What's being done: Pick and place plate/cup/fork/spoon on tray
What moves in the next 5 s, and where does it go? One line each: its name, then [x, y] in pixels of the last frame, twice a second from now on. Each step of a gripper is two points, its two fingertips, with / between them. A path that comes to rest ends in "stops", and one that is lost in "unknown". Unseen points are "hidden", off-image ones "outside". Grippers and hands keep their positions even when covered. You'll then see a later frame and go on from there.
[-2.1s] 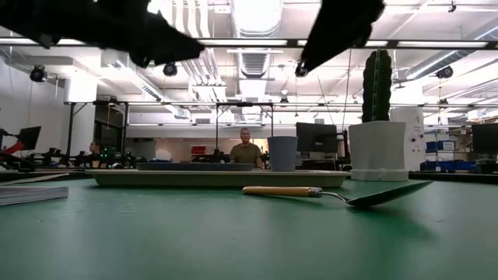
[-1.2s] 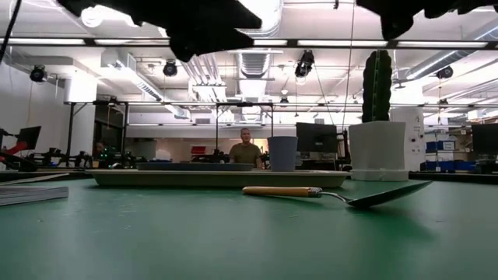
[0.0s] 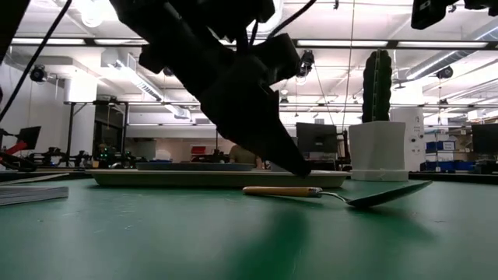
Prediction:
spoon with wooden handle: [341, 194] [335, 193] [326, 191] [320, 191] [315, 191] [312, 157] [284, 115] [278, 97] [291, 105] [285, 132] [273, 156]
robot's left gripper: [305, 166]/[310, 166] [292, 183]/[294, 186] [288, 186]/[288, 186] [286, 184]/[288, 184] [278, 192]/[281, 195] [277, 183]/[279, 183] [258, 103]/[263, 101] [271, 106]/[276, 104] [286, 99]/[290, 97] [274, 141]/[278, 139] [261, 157]/[266, 155]

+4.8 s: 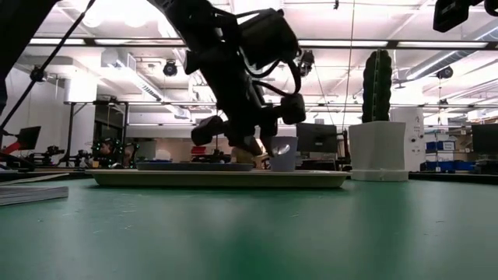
spoon with wooden handle: [275, 154] [271, 158] [269, 160] [264, 164] [257, 168] [261, 167] [263, 166] hidden hidden hidden hidden
robot's left gripper: [264, 154]/[269, 152] [260, 160]/[265, 158] [261, 162]/[266, 161] [255, 164]/[260, 163] [248, 172]/[253, 171] [253, 169]/[258, 168] [253, 169]/[262, 166] [256, 161]/[272, 155] [268, 114]/[284, 108] [266, 20]/[274, 14] outside
robot's right gripper: outside outside outside outside outside outside outside outside outside [408, 17]/[406, 20] [378, 45]/[378, 45]

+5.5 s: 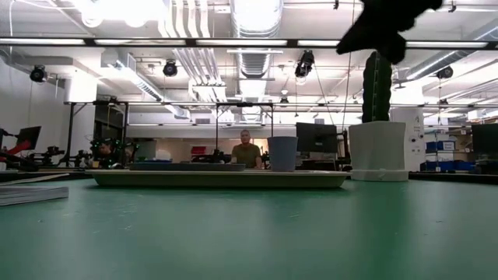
robot's right gripper: [341, 41]/[341, 41] [309, 70]/[309, 70] [297, 142]/[297, 142] [298, 159]/[298, 159] [292, 161]/[292, 161] [278, 157]/[278, 157] [288, 153]/[288, 153] [289, 165]/[289, 165] [281, 162]/[281, 162] [287, 169]/[287, 169] [281, 167]/[281, 167]

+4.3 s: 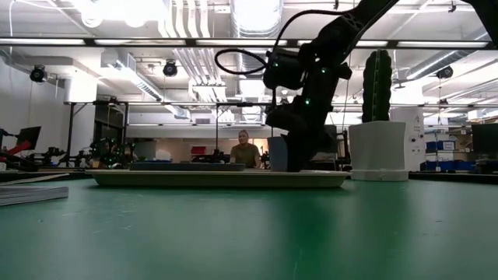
robot's left gripper: outside outside outside outside outside outside outside [116, 31]/[115, 30] [108, 50]/[107, 49] [118, 65]/[117, 64] [118, 66]/[118, 66]
robot's right gripper: [288, 165]/[288, 165] [282, 168]/[282, 168] [283, 147]/[283, 147] [300, 134]/[300, 134] [296, 157]/[296, 157] [300, 165]/[300, 165] [299, 158]/[299, 158] [317, 65]/[317, 65] [379, 41]/[379, 41] [403, 36]/[403, 36] [395, 45]/[395, 45]

